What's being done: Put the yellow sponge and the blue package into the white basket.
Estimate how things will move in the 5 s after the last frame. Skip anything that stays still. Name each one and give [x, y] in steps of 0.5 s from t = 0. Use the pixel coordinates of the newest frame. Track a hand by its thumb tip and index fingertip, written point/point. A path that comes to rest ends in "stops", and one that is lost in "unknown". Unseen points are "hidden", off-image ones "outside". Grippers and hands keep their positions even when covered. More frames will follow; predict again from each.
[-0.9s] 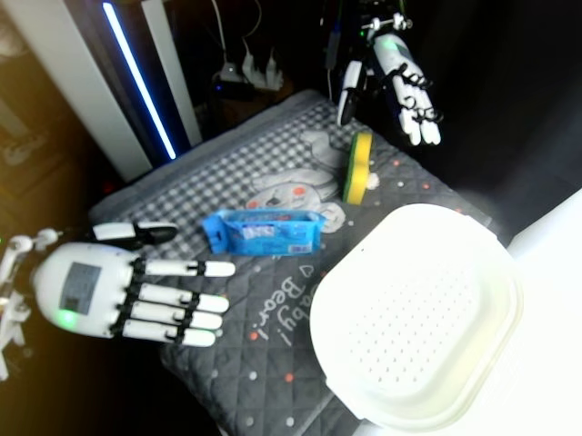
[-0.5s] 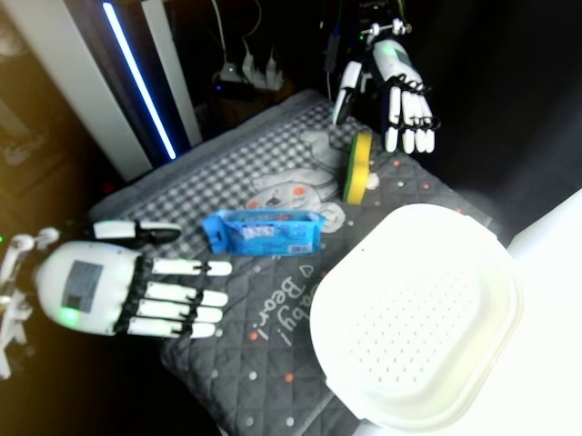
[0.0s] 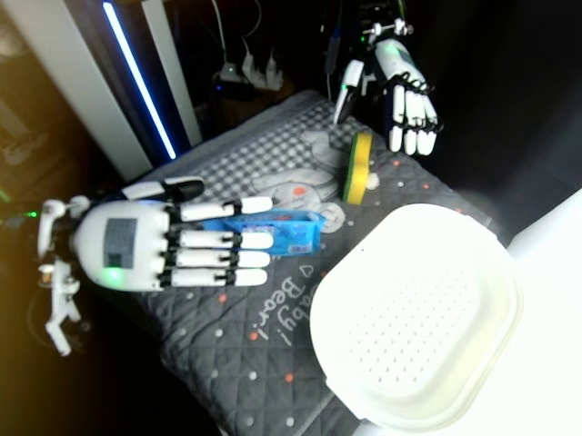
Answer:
yellow sponge: [357, 168] [357, 168] [360, 163] [363, 159] [406, 136] [484, 153] [527, 221] [477, 209] [446, 211] [441, 231] [438, 243]
blue package: [265, 232] [265, 232] [261, 230] [258, 229] [302, 219] [407, 254] hidden hidden [416, 293] stops
left robot hand: [203, 187]/[271, 203] [230, 192]/[296, 209] [247, 199]/[299, 213] [264, 207]/[301, 218] [312, 189]/[349, 205] [421, 193]/[473, 218] [464, 245]/[497, 268] [398, 206]/[490, 228] [320, 179]/[429, 197] [220, 171]/[287, 182] [161, 167]/[201, 173]
right robot hand: [336, 123]/[395, 151] [325, 134]/[387, 173] [338, 138]/[377, 175] [352, 142]/[367, 178] [389, 123]/[412, 163] [445, 151]/[485, 199] [482, 233]/[544, 254] [434, 200]/[535, 233] [388, 153]/[509, 191] [343, 87]/[458, 118] [316, 47]/[426, 74]

